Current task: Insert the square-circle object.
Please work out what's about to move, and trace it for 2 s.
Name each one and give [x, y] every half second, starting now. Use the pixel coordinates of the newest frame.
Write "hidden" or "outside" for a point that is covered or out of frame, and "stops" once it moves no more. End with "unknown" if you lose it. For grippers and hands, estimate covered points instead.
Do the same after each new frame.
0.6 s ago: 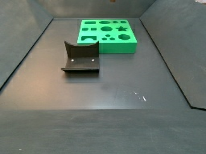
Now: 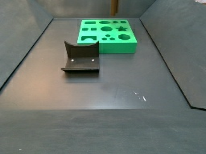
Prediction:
brown two-pronged square-circle peg: [114, 7] [117, 9] [118, 10] stops

